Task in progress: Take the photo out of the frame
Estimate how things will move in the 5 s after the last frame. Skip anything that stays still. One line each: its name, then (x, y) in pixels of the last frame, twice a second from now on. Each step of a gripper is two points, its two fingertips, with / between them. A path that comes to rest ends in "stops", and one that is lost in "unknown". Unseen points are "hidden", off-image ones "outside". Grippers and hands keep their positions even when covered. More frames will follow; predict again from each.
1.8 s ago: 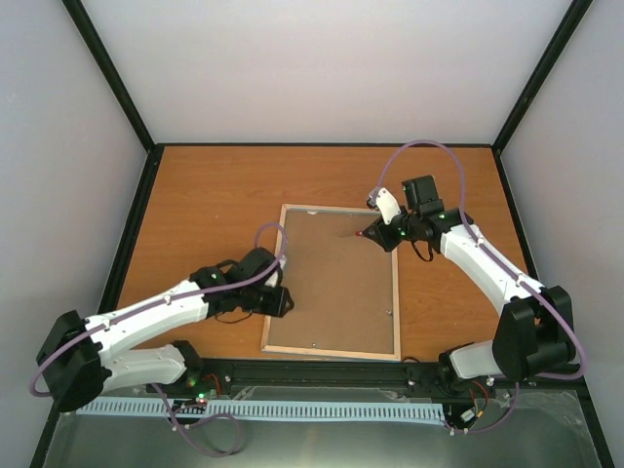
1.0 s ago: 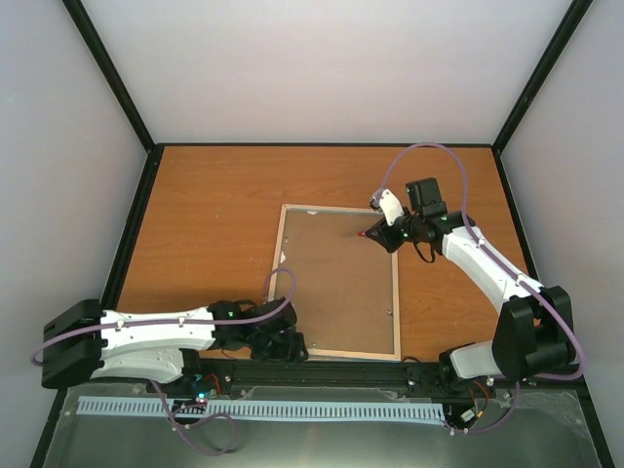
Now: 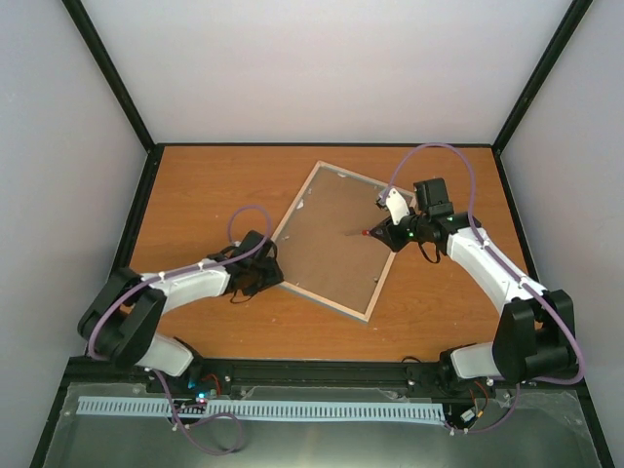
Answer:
wooden picture frame: (340, 236) (347, 232) (353, 228) (354, 228) (357, 229) (362, 249) (370, 281) (368, 285) stops
red and purple screwdriver: (370, 232) (376, 228) (381, 224) (382, 224) (382, 224) (383, 224) (380, 226) (355, 239) (326, 253) (315, 258) (313, 258)
robot's left gripper: (264, 282)/(281, 274) (271, 263)/(285, 258) (293, 268)/(312, 259) (306, 282)/(322, 271) (310, 277)/(315, 273) (292, 278)/(297, 277) (290, 281)/(295, 281) (277, 260)/(296, 261) (270, 294)/(284, 292) (276, 296)/(289, 293) (285, 290)/(295, 288)
robot's right gripper: (372, 232)/(377, 228) (376, 230)/(380, 226) (385, 224)/(390, 221) (386, 224)/(390, 221) (385, 224)/(390, 221) (387, 224)/(391, 221) (384, 226)/(389, 222) (367, 230)/(371, 227) (325, 253)/(328, 249) (316, 257)/(318, 252) (315, 257)/(318, 252)

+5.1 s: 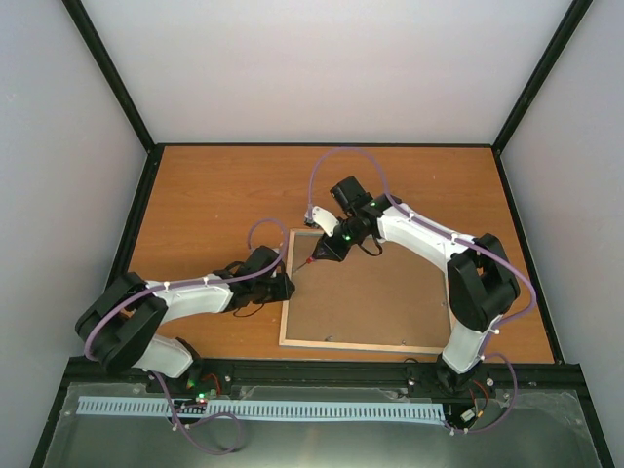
wooden picture frame: (367, 288) (367, 286) (368, 286) (368, 286) (355, 275) (346, 268) (346, 268) (346, 268) (328, 264) (325, 282) (324, 282)
red and purple screwdriver: (312, 258) (313, 257) (319, 253) (332, 255) (383, 223) (416, 205) (416, 209) (418, 227) (412, 255) (403, 290) (393, 266)
robot's left gripper: (285, 290)/(294, 288) (287, 288)/(292, 288) (288, 287)/(293, 286) (286, 285)/(291, 285) (256, 259)/(272, 257) (286, 284)/(297, 285) (285, 328)/(299, 328) (275, 302)/(291, 296) (257, 264)/(274, 258) (266, 252)/(279, 247) (260, 266)/(272, 263)
robot's right gripper: (314, 257)/(317, 252) (315, 255)/(318, 251) (319, 248)/(323, 244) (335, 254)/(339, 249) (394, 223)/(399, 220) (417, 200)/(421, 197) (416, 211)/(420, 207) (419, 230)/(423, 225) (414, 256)/(417, 251) (404, 293)/(406, 287) (399, 267)/(401, 261)

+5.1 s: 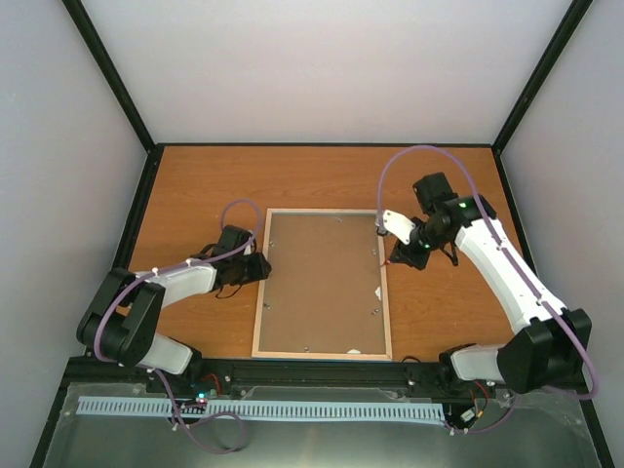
wooden picture frame: (324, 282) (324, 282) (325, 282) (326, 280) (329, 272) (331, 268) (331, 268) (335, 265) (341, 261) (344, 258) (345, 257)
red and purple screwdriver: (391, 260) (332, 240) (298, 235) (293, 233) (313, 238) (324, 258) (322, 269) (319, 271) (316, 270) (314, 270) (311, 271)
robot's left gripper: (259, 271)/(271, 268) (260, 278)/(268, 275) (263, 278)/(268, 276) (264, 277)/(269, 276) (269, 267)/(274, 266) (263, 252)/(278, 250) (260, 295)/(275, 292) (268, 309)/(273, 308) (281, 304)/(286, 303) stops
robot's right gripper: (392, 260)/(395, 254) (324, 236)/(327, 231) (289, 234)/(292, 230) (291, 229)/(295, 225) (312, 232)/(316, 227) (330, 256)/(334, 250) (326, 270)/(328, 264) (326, 271)/(328, 266) (322, 270)/(324, 264) (315, 270)/(317, 265) (313, 271)/(315, 266)

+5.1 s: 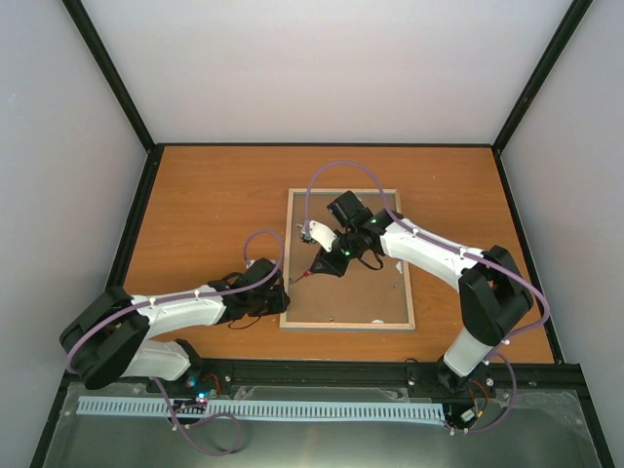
wooden picture frame: (345, 257) (345, 257) (345, 257) (345, 257) (345, 257) (345, 257) (344, 253) (347, 240) (358, 229) (363, 239) (362, 238)
red and purple screwdriver: (311, 271) (311, 268) (313, 267) (333, 263) (383, 226) (405, 204) (406, 214) (411, 237) (401, 263) (379, 272) (362, 240)
robot's left gripper: (283, 302)/(288, 301) (283, 302)/(288, 301) (283, 302)/(288, 301) (283, 302)/(288, 301) (285, 280)/(299, 281) (321, 335)/(333, 343) (289, 323)/(309, 325) (267, 283)/(285, 277) (275, 239)/(282, 237) (279, 232)/(279, 232) (266, 251)/(283, 248)
robot's right gripper: (312, 270)/(315, 265) (313, 267)/(315, 262) (313, 266)/(316, 261) (330, 265)/(333, 259) (390, 224)/(394, 220) (403, 204)/(408, 200) (409, 214)/(414, 210) (416, 245)/(420, 240) (400, 268)/(404, 262) (381, 268)/(384, 262) (363, 239)/(367, 234)

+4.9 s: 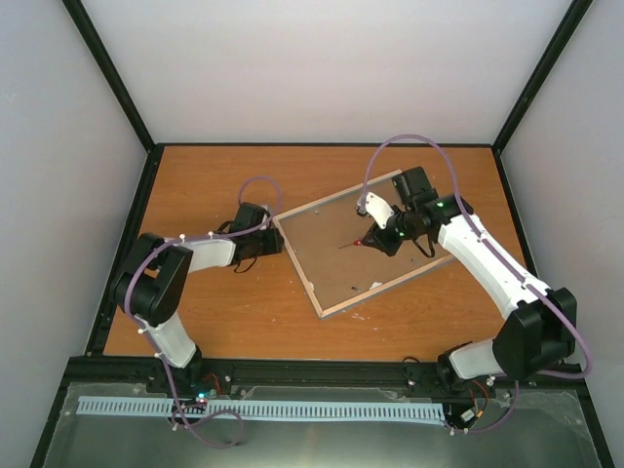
wooden picture frame: (362, 238) (362, 238) (362, 240) (361, 256) (359, 265) stops
red and purple screwdriver: (362, 242) (361, 234) (358, 232) (347, 235) (313, 245) (308, 248) (309, 244) (330, 245) (356, 252) (357, 260) (351, 273)
robot's left gripper: (270, 243)/(284, 241) (281, 276)/(300, 273) (293, 274)/(306, 271) (285, 282)/(291, 281) (280, 280)/(285, 279) (281, 280)/(286, 279) (281, 280)/(286, 279) (280, 280)/(285, 279) (274, 265)/(290, 265) (300, 247)/(312, 257) (326, 269)/(334, 284)
robot's right gripper: (364, 242)/(367, 237) (364, 233)/(368, 228) (362, 233)/(366, 229) (348, 233)/(352, 229) (313, 243)/(315, 239) (310, 247)/(313, 244) (310, 242)/(313, 239) (328, 241)/(332, 236) (364, 256)/(368, 252) (362, 259)/(365, 255) (358, 273)/(359, 268)

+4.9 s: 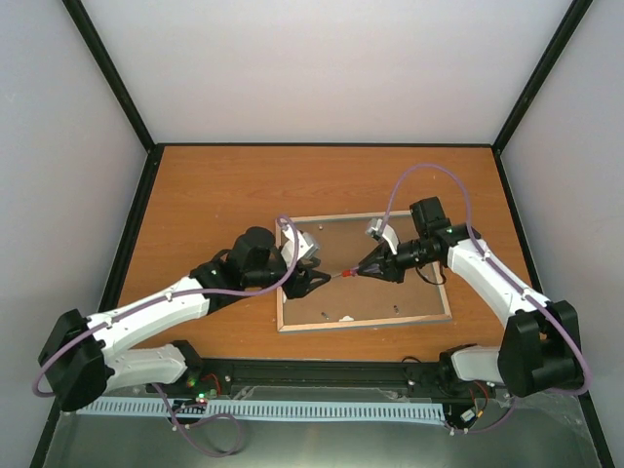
red and purple screwdriver: (352, 272) (350, 277) (354, 277) (338, 278) (256, 275) (235, 285) (216, 296) stops
robot's left gripper: (321, 264)/(330, 278) (339, 272)/(346, 287) (347, 279)/(348, 285) (331, 283)/(333, 286) (258, 284)/(261, 283) (220, 300)/(223, 298) (209, 307)/(222, 297) (209, 278)/(230, 262) (247, 266)/(267, 263) (257, 258)/(275, 259) (278, 278)/(298, 288)
robot's right gripper: (358, 271)/(360, 266) (357, 276)/(358, 271) (357, 277)/(357, 272) (357, 276)/(359, 259) (358, 274)/(361, 255) (358, 274)/(362, 255) (358, 274)/(362, 255) (364, 278)/(370, 259) (374, 327)/(374, 306) (378, 325)/(377, 310) (378, 320)/(377, 316)

